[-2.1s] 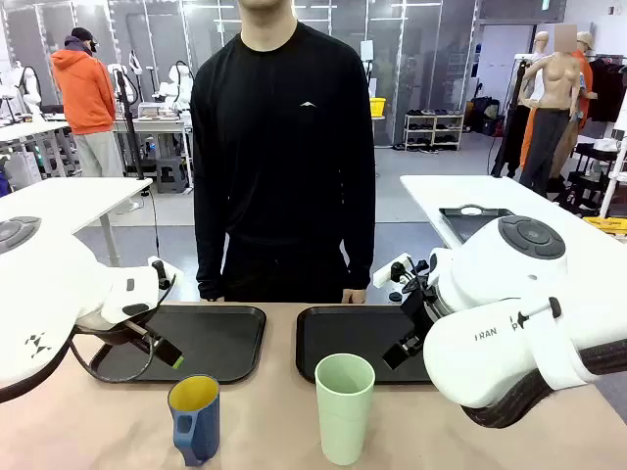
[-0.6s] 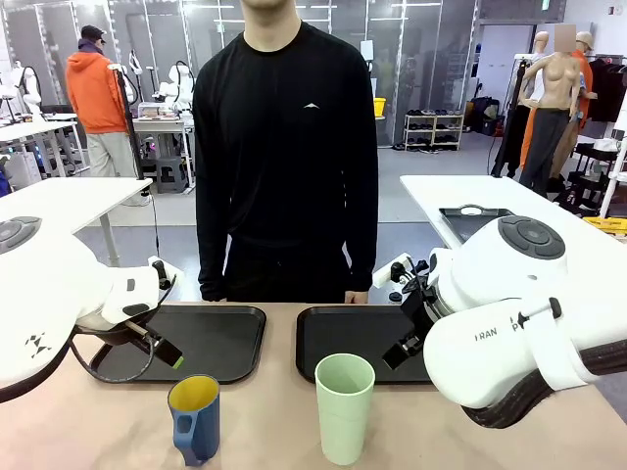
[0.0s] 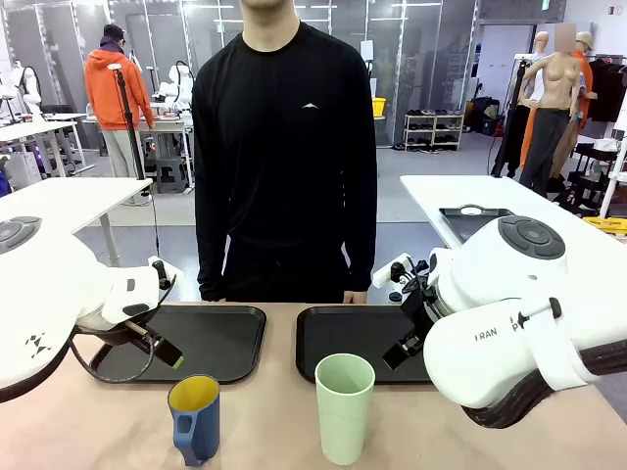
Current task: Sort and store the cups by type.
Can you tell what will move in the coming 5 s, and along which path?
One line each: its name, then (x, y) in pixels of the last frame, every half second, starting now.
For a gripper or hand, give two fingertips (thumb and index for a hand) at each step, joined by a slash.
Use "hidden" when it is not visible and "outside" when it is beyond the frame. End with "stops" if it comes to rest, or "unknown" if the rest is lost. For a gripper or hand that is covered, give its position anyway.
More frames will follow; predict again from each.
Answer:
hand on the right: (347, 305)/(355, 317) (346, 305)/(354, 317) (346, 305)/(354, 317) (346, 305)/(354, 317) (346, 305)/(354, 317) (346, 305)/(354, 317) (345, 305)/(353, 317) (344, 305)/(352, 317) (344, 305)/(352, 317) (344, 305)/(352, 317) (343, 174)/(344, 169)
robot's left gripper: (177, 362)/(146, 340) (168, 341)/(140, 314) (169, 285)/(137, 255) (169, 262)/(132, 233) (170, 264)/(132, 234) (157, 270)/(119, 241) (127, 307)/(90, 287) (130, 339)/(95, 323) (132, 342)/(96, 328) stops
robot's right gripper: (423, 337)/(390, 362) (433, 309)/(398, 335) (445, 246)/(404, 278) (458, 219)/(409, 253) (460, 226)/(411, 259) (465, 235)/(416, 266) (481, 280)/(436, 300) (466, 318)/(423, 332) stops

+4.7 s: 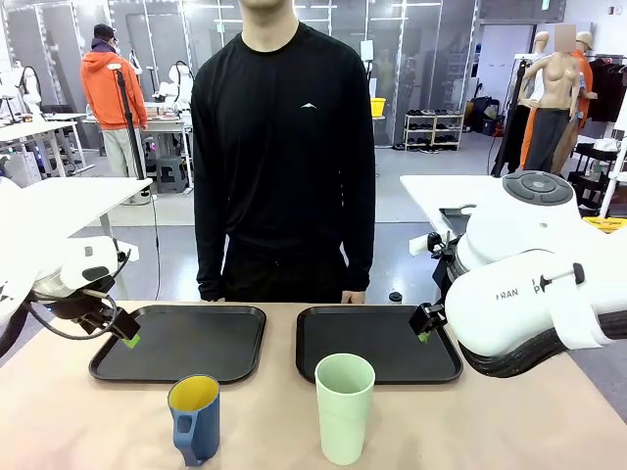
hand on the left: (222, 313)/(215, 327) (221, 312)/(214, 326) (220, 310)/(212, 324) (216, 308)/(208, 321) (204, 306)/(198, 319) (209, 309)/(202, 322) (218, 312)/(211, 325) stops
hand on the right: (344, 305)/(352, 317) (342, 86)/(339, 70) (327, 190)/(335, 199) (314, 273)/(331, 302) (309, 274)/(327, 302) (311, 278)/(329, 308) (316, 284)/(335, 315) stops
robot's right gripper: (463, 321)/(422, 334) (463, 321)/(422, 334) (463, 321)/(422, 334) (463, 321)/(422, 334) (463, 321)/(422, 334) (463, 321)/(422, 334) (463, 321)/(422, 334) (468, 297)/(434, 321) (487, 295)/(463, 322) (484, 294)/(459, 321) (468, 295)/(453, 326)

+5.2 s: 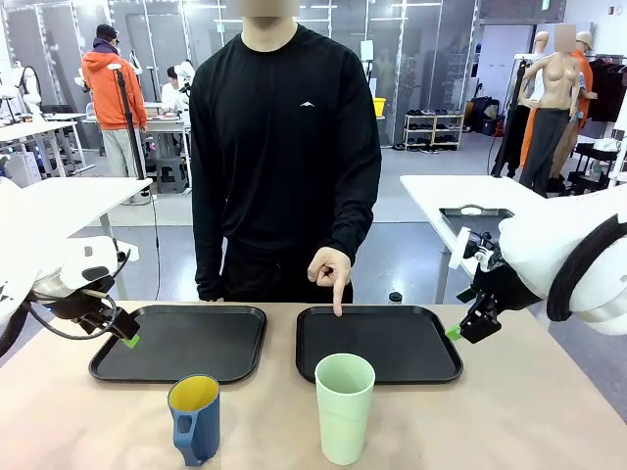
hand on the right: (320, 284)/(339, 315) (320, 284)/(339, 315) (320, 285)/(338, 316) (320, 285)/(337, 317) (319, 286)/(336, 317) (319, 286)/(336, 317) (318, 286)/(335, 318) (317, 287)/(334, 319) (317, 288)/(333, 321) stops
robot's right gripper: (459, 302)/(449, 334) (455, 307)/(445, 340) (439, 320)/(441, 357) (413, 333)/(421, 375) (400, 346)/(407, 388) (395, 356)/(403, 397) (380, 369)/(402, 416) (369, 361)/(387, 405) (359, 373)/(375, 415) (350, 380)/(369, 421) (335, 376)/(356, 416)

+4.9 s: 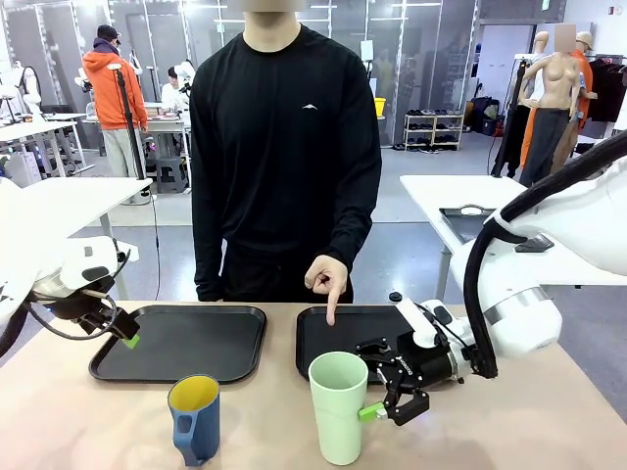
hand on the left: (221, 313)/(214, 327) (221, 313)/(214, 327) (221, 313)/(214, 327) (221, 313)/(214, 327) (221, 313)/(214, 327) (221, 313)/(214, 327) (224, 314)/(216, 328) (223, 314)/(215, 327) (222, 313)/(214, 327) (218, 293)/(209, 303) (215, 275)/(198, 290)
hand on the right: (315, 291)/(330, 324) (315, 292)/(329, 325) (315, 291)/(330, 324) (315, 290)/(331, 324) (315, 290)/(331, 323) (334, 289)/(344, 300) (342, 300)/(352, 307) (342, 304)/(351, 314) (339, 304)/(348, 314) stops
robot's right gripper: (338, 374)/(359, 415) (327, 384)/(349, 424) (320, 388)/(343, 429) (314, 396)/(339, 436) (313, 404)/(329, 429) (313, 397)/(336, 433) (317, 387)/(341, 425) stops

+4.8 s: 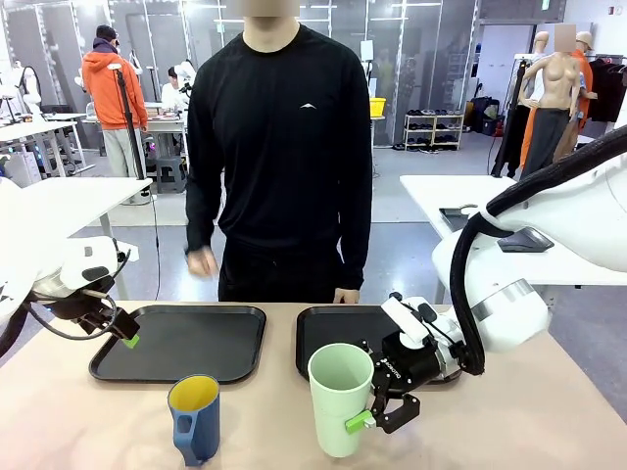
light green cup: (340, 398) (340, 398) (340, 398) (340, 398) (336, 378) (316, 322) (296, 288) (283, 281) (275, 286) (229, 291) (207, 292)
hand on the left: (215, 273)/(204, 278) (215, 278)/(188, 307) (211, 280)/(186, 314) (209, 279)/(187, 314) (212, 279)/(188, 315) (214, 282)/(189, 317) (215, 282)/(190, 317) (215, 281)/(190, 316) (215, 278)/(190, 312) (219, 274)/(195, 307) (222, 272)/(198, 306)
hand on the right: (335, 304)/(344, 314) (333, 303)/(343, 311) (336, 298)/(344, 304) (337, 293)/(344, 297) (331, 298)/(339, 302) (332, 301)/(341, 306) stops
robot's right gripper: (319, 387)/(344, 426) (319, 387)/(344, 426) (319, 387)/(344, 426) (319, 387)/(344, 426) (317, 380)/(343, 419) (305, 315)/(325, 346) (265, 270)/(278, 294) (273, 273)/(286, 297) (262, 278)/(275, 303) (216, 285)/(221, 310) (202, 281)/(202, 303)

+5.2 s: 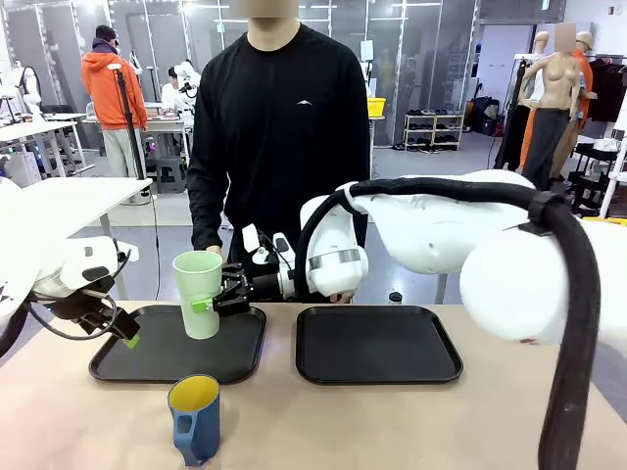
light green cup: (199, 293) (195, 304) (199, 310) (200, 311) (202, 311) stops
hand on the left: (223, 271)/(199, 305) (224, 270)/(201, 305) (225, 270)/(202, 305) (227, 270)/(205, 297) (228, 269)/(208, 289) (230, 287)/(217, 301) (228, 295)/(220, 307) stops
robot's right gripper: (194, 285)/(192, 306) (191, 295)/(187, 316) (197, 302)/(191, 323) (198, 302)/(192, 324) (204, 301)/(198, 324) (221, 301)/(216, 322) (231, 301)/(227, 322) (229, 303)/(225, 323) (229, 302)/(225, 323) (235, 302)/(231, 323) (293, 310)/(290, 334)

